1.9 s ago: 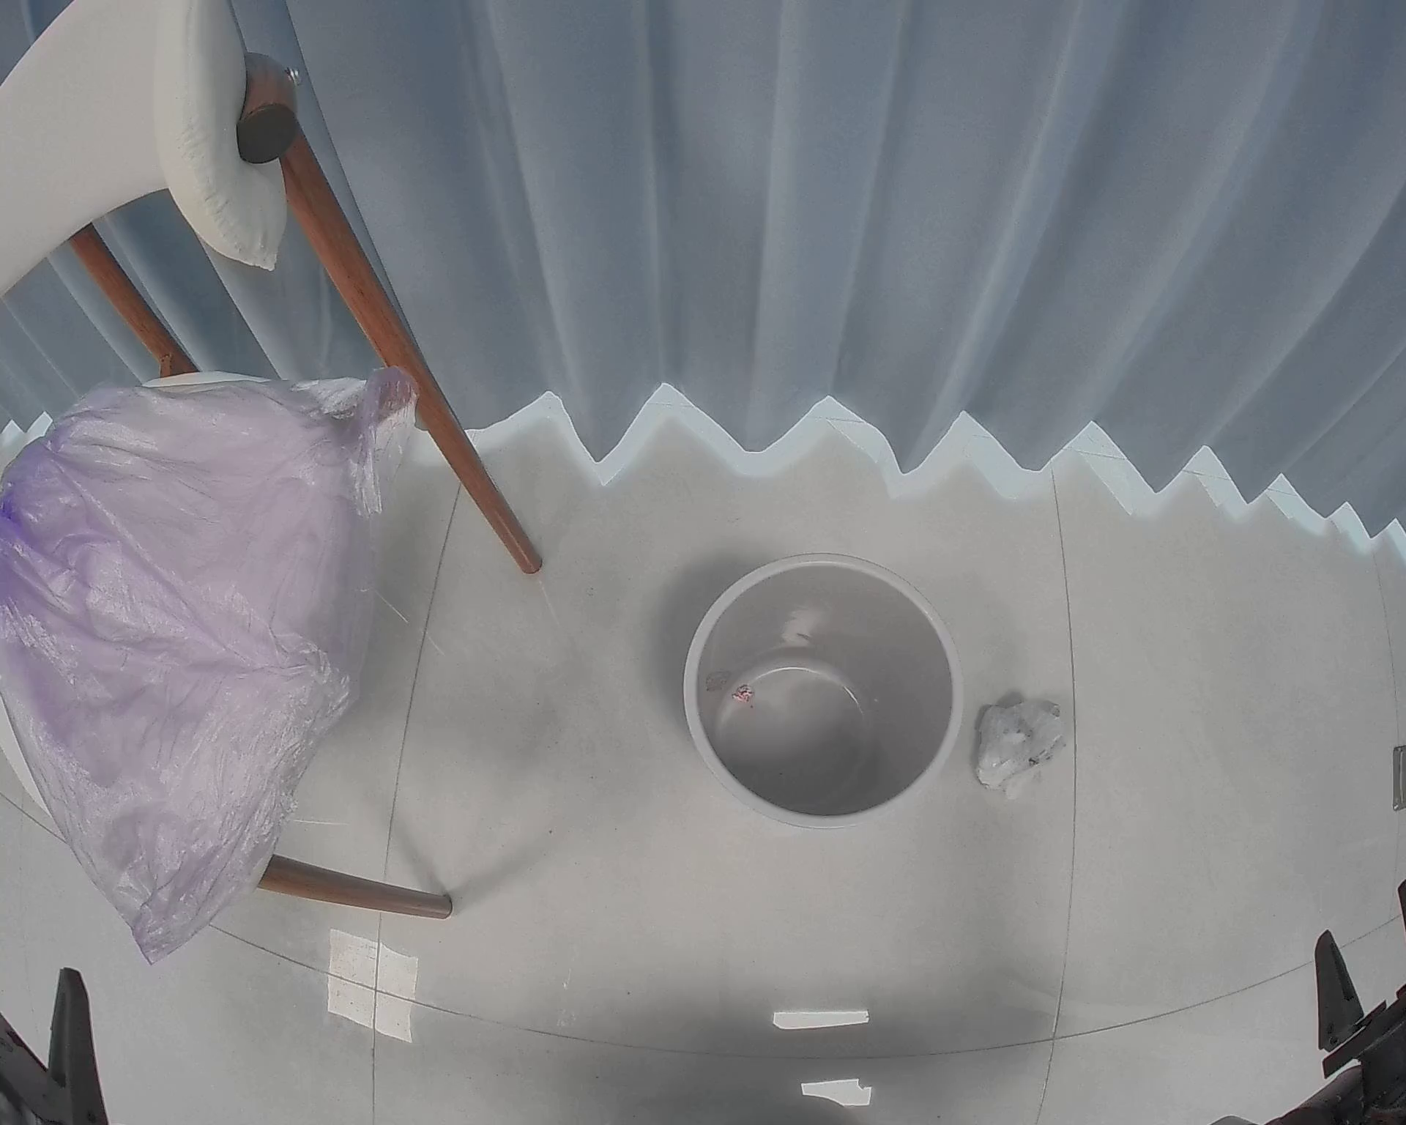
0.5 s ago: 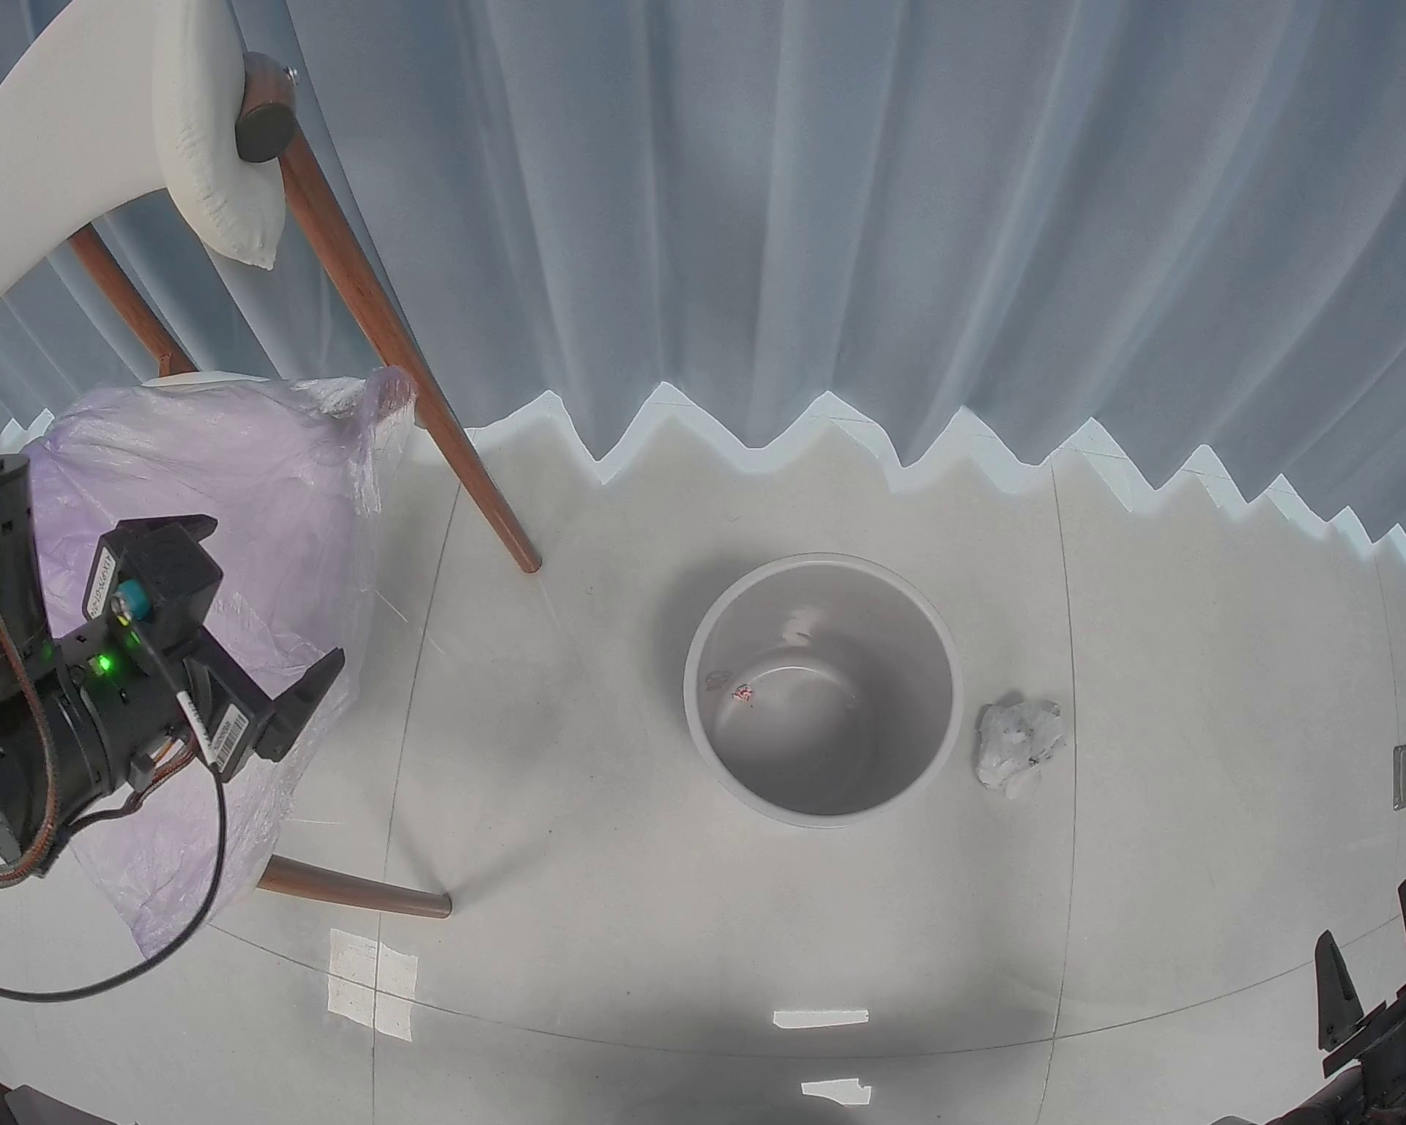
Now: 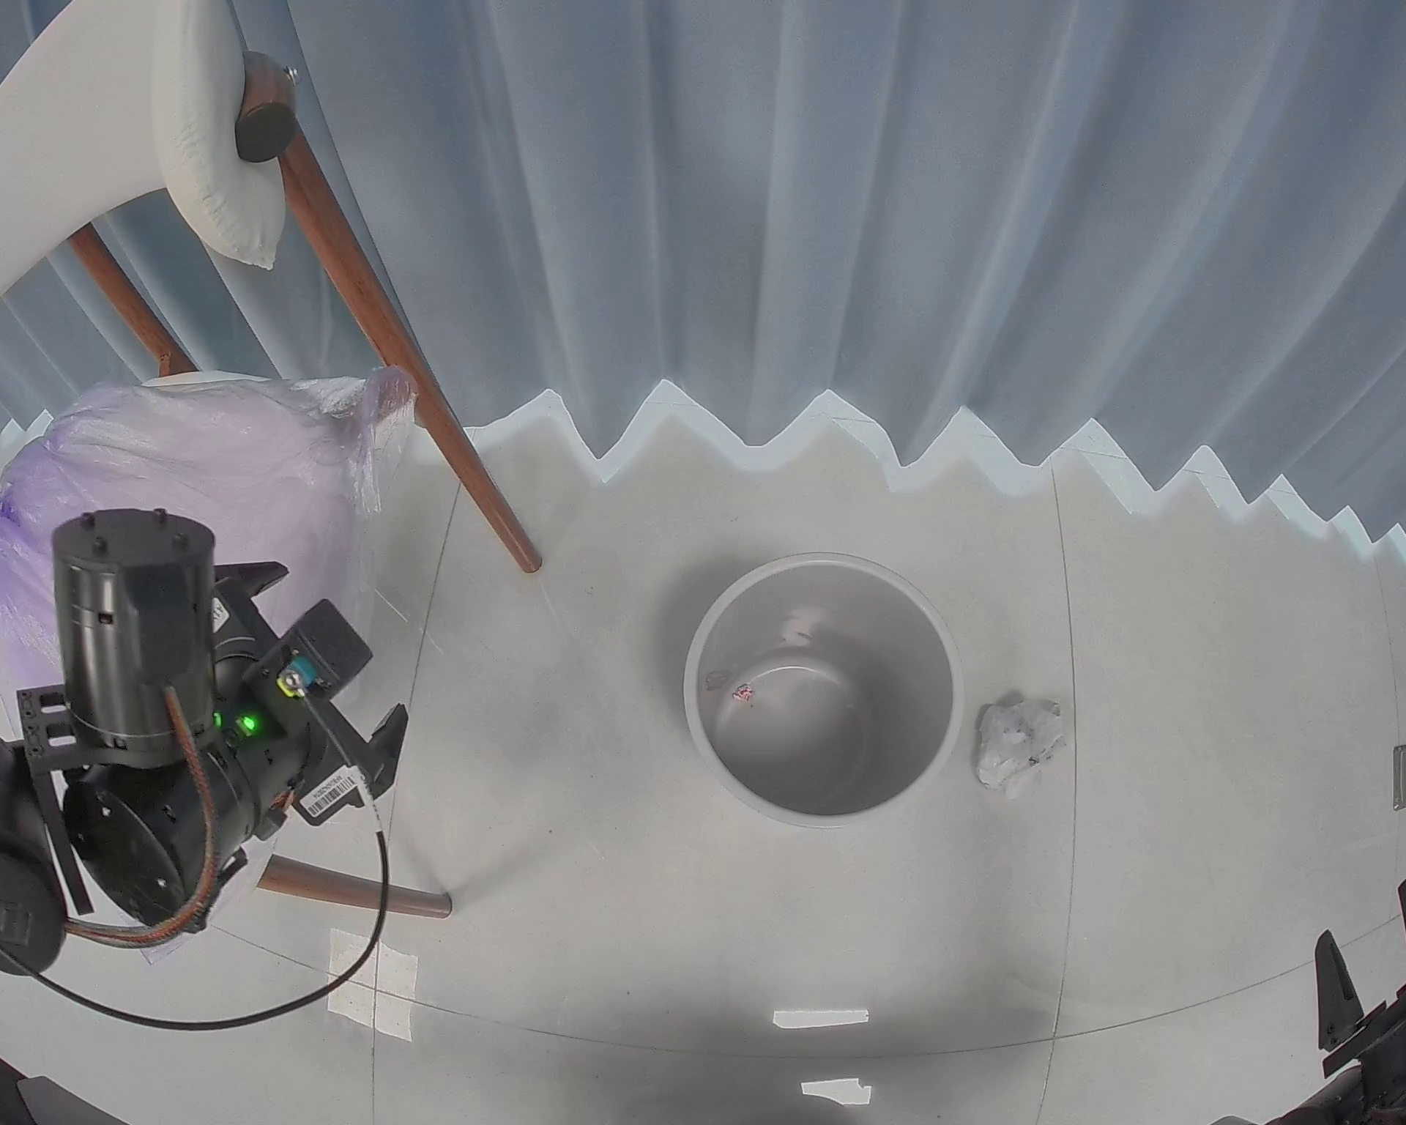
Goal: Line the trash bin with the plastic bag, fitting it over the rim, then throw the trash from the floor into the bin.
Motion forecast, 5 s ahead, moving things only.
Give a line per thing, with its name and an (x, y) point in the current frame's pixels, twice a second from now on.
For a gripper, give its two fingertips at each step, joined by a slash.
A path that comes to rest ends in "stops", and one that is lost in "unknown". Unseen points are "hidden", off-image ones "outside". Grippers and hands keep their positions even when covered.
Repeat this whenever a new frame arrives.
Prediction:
purple plastic bag: (185, 615) (185, 615) (184, 615) (190, 617) (228, 624) (426, 639) (673, 639) (872, 554) (801, 611) (724, 623) (711, 586)
robot's left gripper: (286, 578)/(395, 712) (287, 526)/(377, 649) (285, 555)/(346, 642) (297, 581)/(302, 587) (353, 566)/(360, 573) (586, 607)/(595, 614) (959, 557)/(974, 562) (936, 124)/(951, 114) (700, 118)/(709, 105) (600, 248)/(608, 244) (624, 370)/(633, 371)

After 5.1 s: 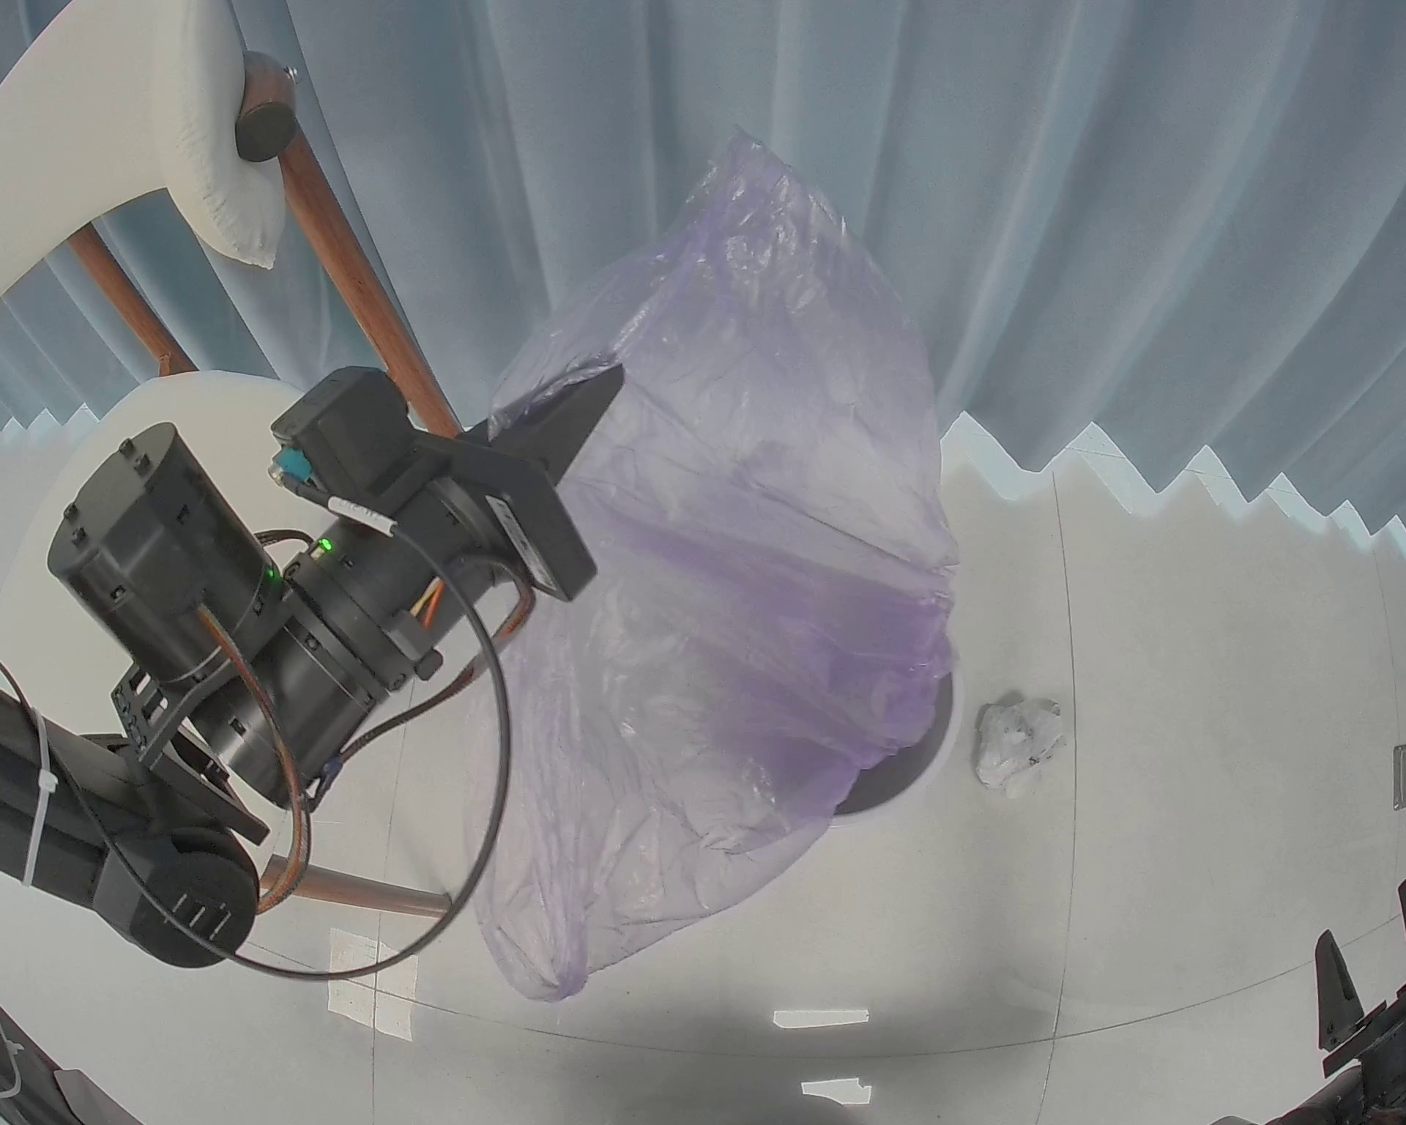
purple plastic bag: (712, 580) (692, 582) (761, 628) (806, 668) (811, 669) (815, 670) (822, 657) (824, 653) (833, 666) (833, 672) (830, 681)
robot's left gripper: (597, 367)/(606, 369) (673, 440)/(682, 442) (846, 661)/(855, 666) (781, 706)/(790, 710) (793, 569)/(801, 570) (820, 593)/(828, 595) (823, 548)/(831, 549) (826, 551)/(835, 552) (842, 567)/(851, 568) (846, 580)/(855, 581) (844, 583)/(853, 584)
robot's right gripper: (1327, 938)/(1401, 892) (1327, 938)/(1401, 892) (1327, 938)/(1401, 892) (1327, 938)/(1401, 892) (1327, 938)/(1401, 892) (1327, 938)/(1401, 892) (1388, 884)/outside (1330, 753)/(1338, 749) (1104, 558)/(1148, 619) (1020, 561)/(1096, 608) (990, 576)/(1070, 617)

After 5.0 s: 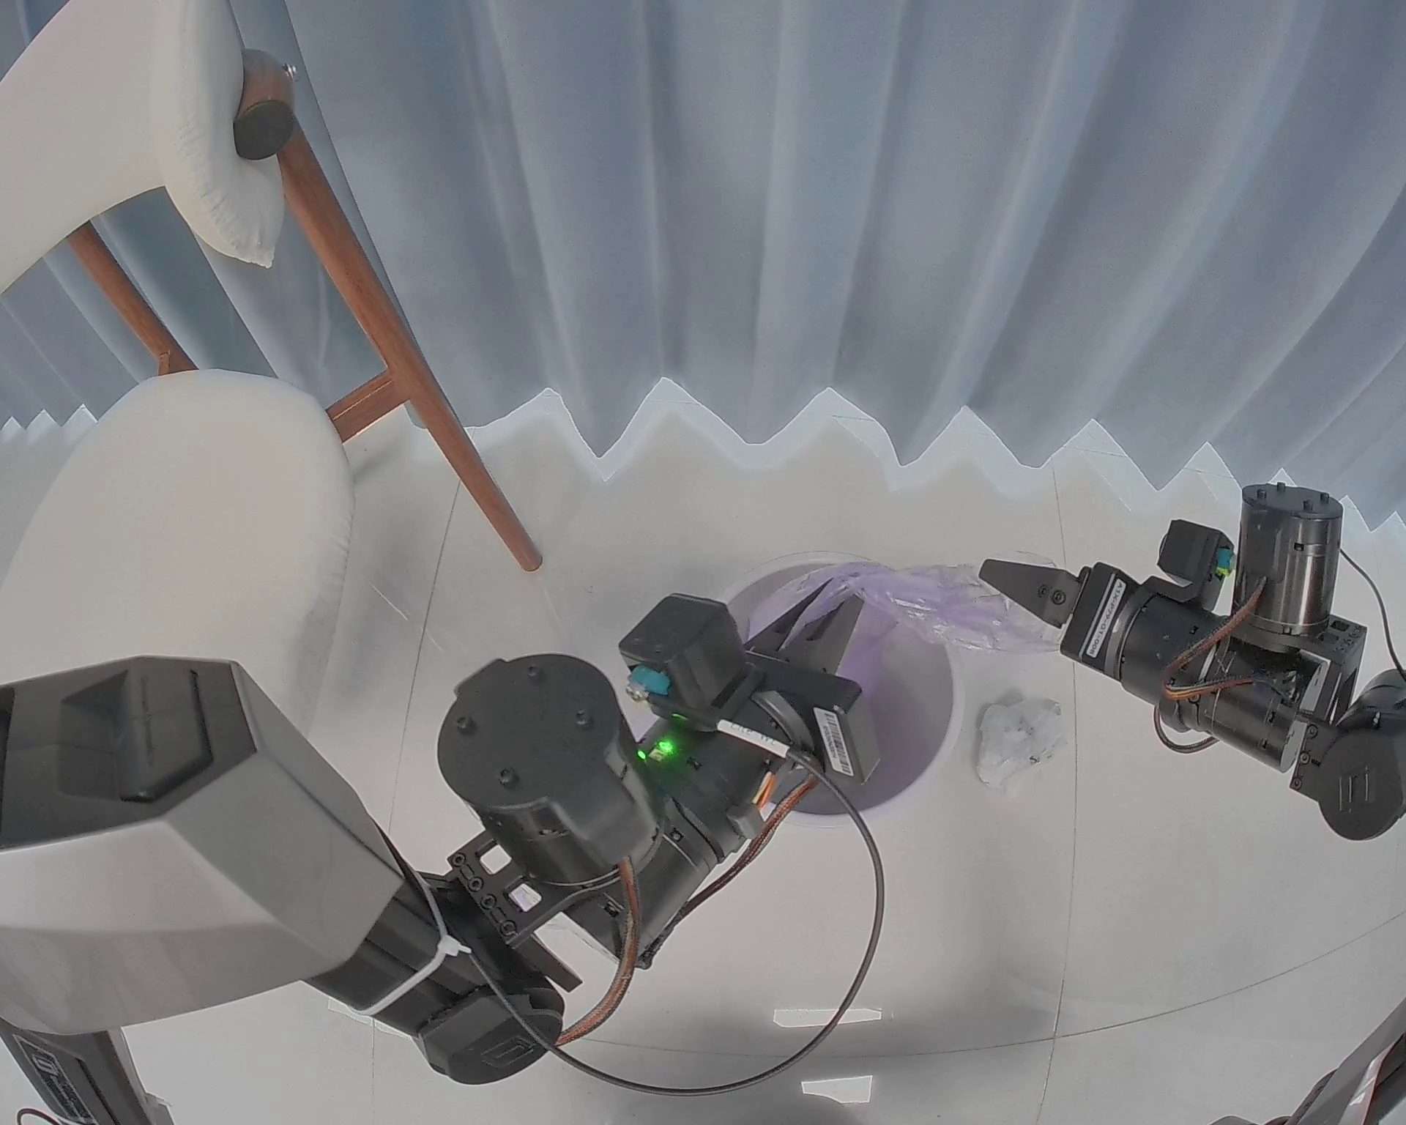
purple plastic bag: (830, 681) (833, 679) (841, 670) (840, 668) (840, 667) (839, 666) (839, 665) (839, 662) (844, 656) (847, 638) (839, 628)
robot's left gripper: (844, 583)/(853, 584) (844, 589)/(852, 591) (843, 587)/(851, 588) (836, 579)/(845, 580) (832, 573)/(841, 574) (832, 571)/(840, 572) (832, 571)/(841, 572) (833, 572)/(842, 573) (843, 560)/(852, 561) (955, 604)/(962, 606) (874, 548)/(998, 565)
robot's right gripper: (990, 576)/(1070, 617) (1036, 560)/(1041, 562) (1066, 516)/(1071, 518) (1028, 521)/(1108, 549) (1004, 588)/(1089, 612) (981, 580)/(1065, 609) (972, 584)/(1057, 613) (985, 602)/(1017, 612) (994, 582)/(999, 584) (1041, 514)/(1045, 515) (1088, 487)/(1092, 489)

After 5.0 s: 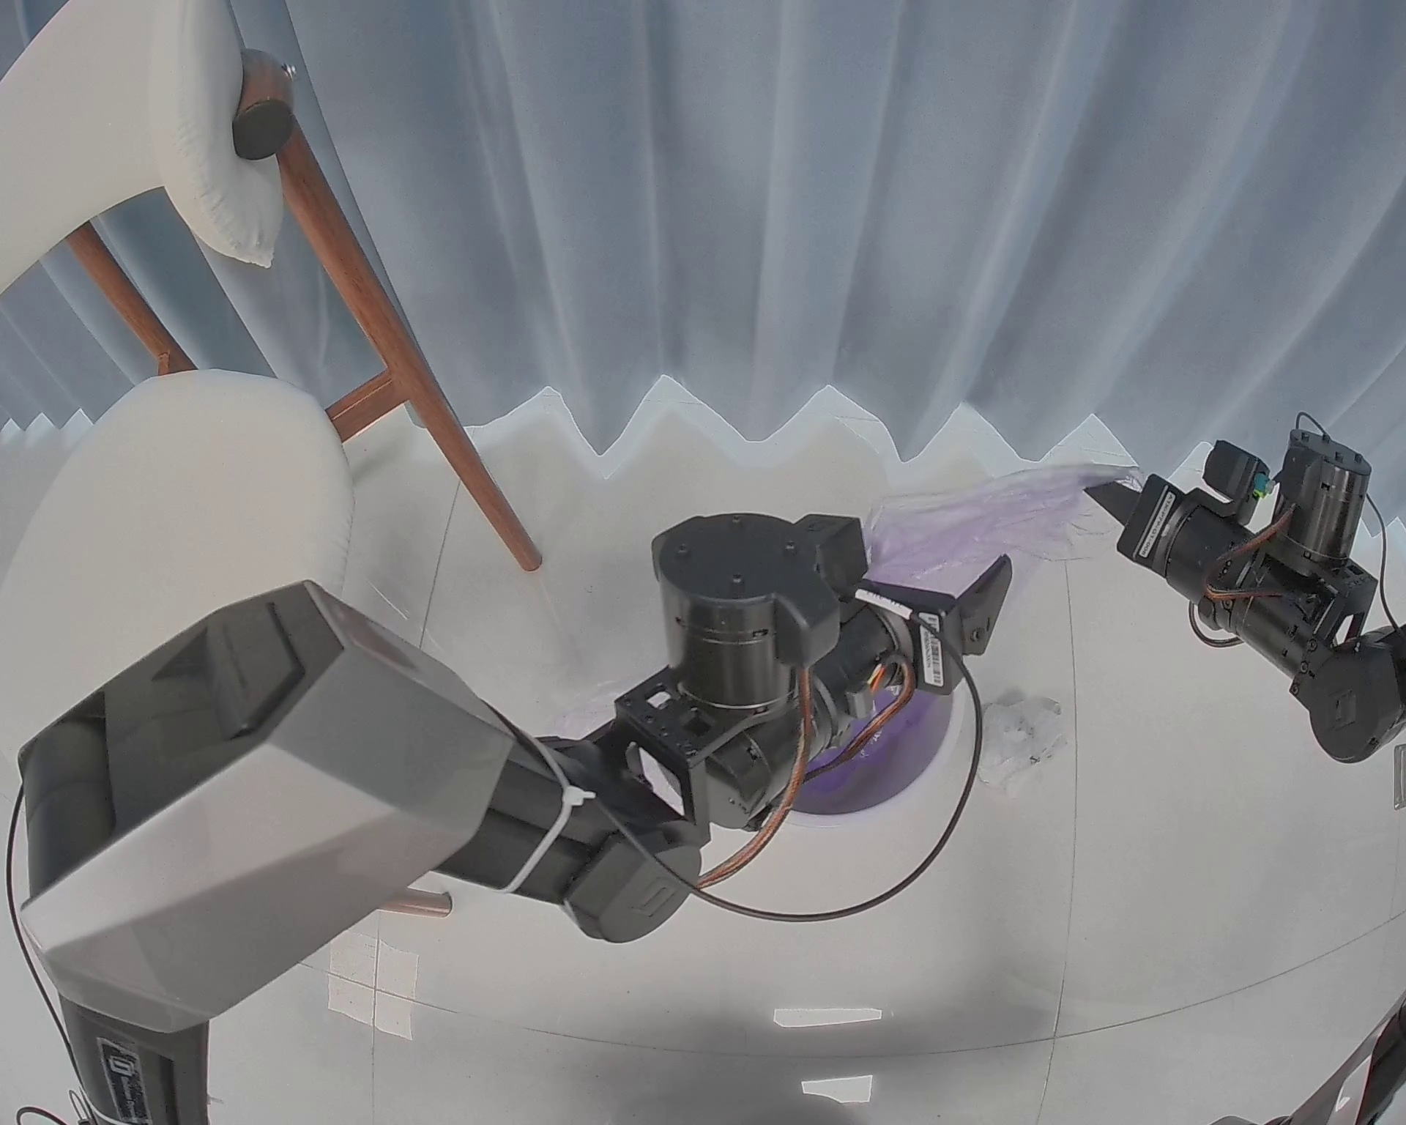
purple plastic bag: (839, 628) (828, 637) (824, 644) (822, 641) (820, 639) (820, 636) (822, 633) (825, 630) (827, 630) (829, 634) (834, 683)
robot's left gripper: (874, 548)/(998, 565) (673, 609)/(819, 620) (439, 680)/(555, 669) (458, 735)/(565, 714) (494, 706)/(592, 682) (480, 696)/(578, 665) (481, 678)/(576, 642) (503, 681)/(588, 637) (624, 663)/(629, 661) (679, 646)/(684, 644) (692, 772)/(697, 772)
robot's right gripper: (1088, 487)/(1092, 489) (1088, 486)/(1092, 488) (1082, 496)/(1086, 497) (1083, 496)/(1086, 497) (1083, 497)/(1087, 499) (1083, 497)/(1087, 499) (1086, 494)/(1090, 496) (1088, 491)/(1092, 492) (1086, 502)/(1090, 504) (1084, 528)/(1088, 529) (1056, 617)/(1060, 618)

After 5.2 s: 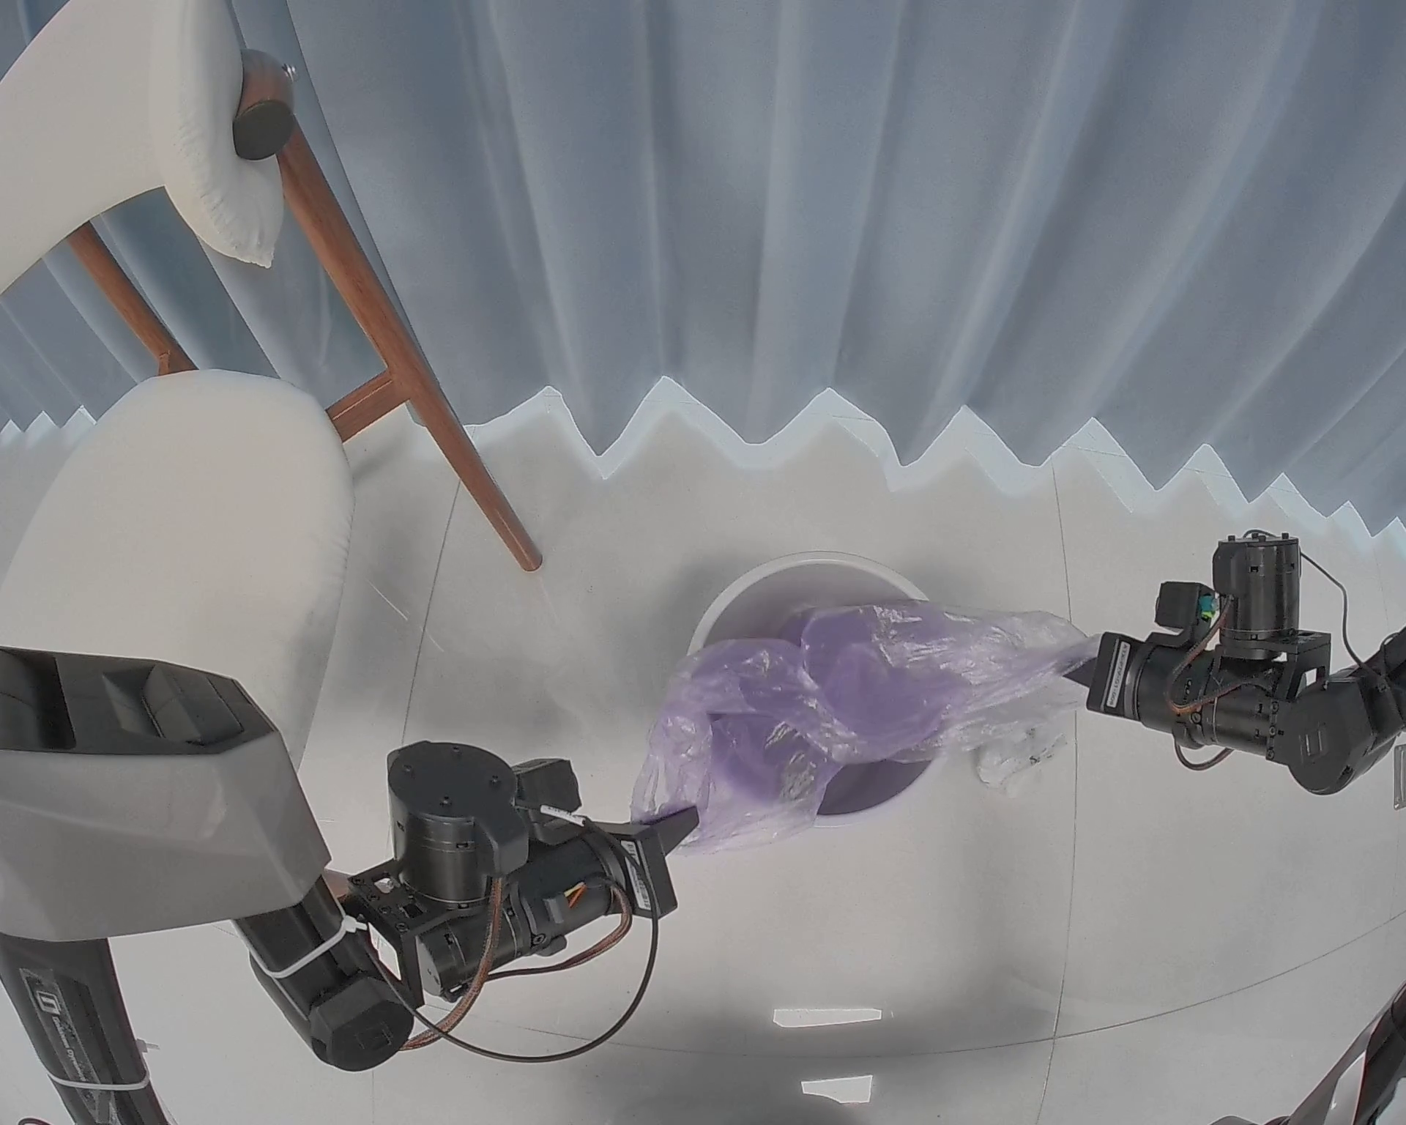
robot's left gripper: (687, 814)/(692, 814) (629, 875)/(635, 875) (630, 846)/(635, 847) (632, 795)/(637, 795) (625, 779)/(635, 779) (582, 782)/(683, 786) (607, 721)/(722, 741) (618, 725)/(737, 751) (625, 749)/(742, 776) (627, 751)/(745, 778) (634, 757)/(753, 785)
robot's right gripper: (1062, 671)/(1066, 672) (1063, 734)/(1068, 735) (1047, 728)/(1051, 728) (1042, 667)/(1047, 667) (1038, 631)/(1053, 633) (1023, 662)/(1102, 666) (992, 661)/(1071, 677) (923, 712)/(1007, 728) (925, 656)/(995, 672) (957, 649)/(961, 650) (970, 536)/(975, 537)

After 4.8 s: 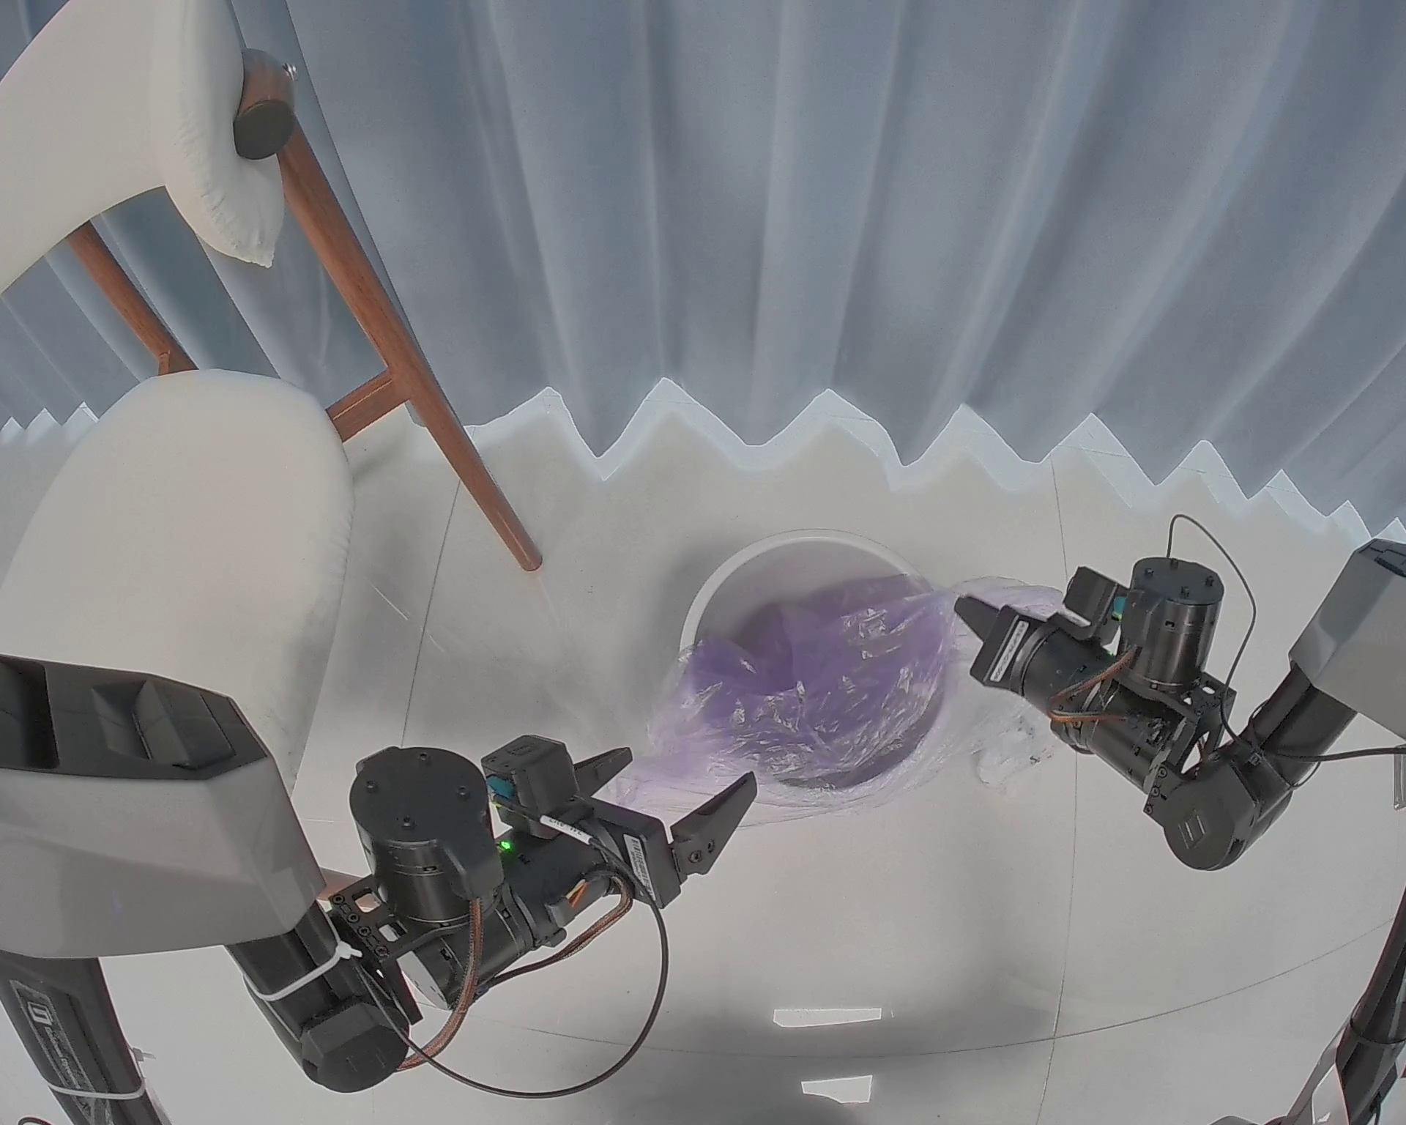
purple plastic bag: (835, 699) (837, 686) (835, 686) (835, 684) (835, 683) (835, 683) (835, 683) (835, 683) (833, 679) (824, 664) (826, 639)
robot's left gripper: (628, 753)/(746, 781) (653, 740)/(771, 765) (710, 667)/(834, 742) (742, 598)/(855, 684) (686, 576)/(803, 571) (655, 643)/(779, 688) (715, 667)/(825, 752) (749, 680)/(850, 756) (783, 659)/(792, 665) (743, 590)/(748, 592) (714, 488)/(719, 487)
robot's right gripper: (963, 605)/(968, 607) (955, 516)/(959, 518) (936, 532)/(940, 533) (941, 518)/(945, 519) (944, 514)/(949, 515) (946, 515)/(951, 516) (948, 517)/(953, 518) (946, 521)/(950, 522) (944, 521)/(949, 522) (951, 511)/(956, 512) (966, 494)/(970, 495)

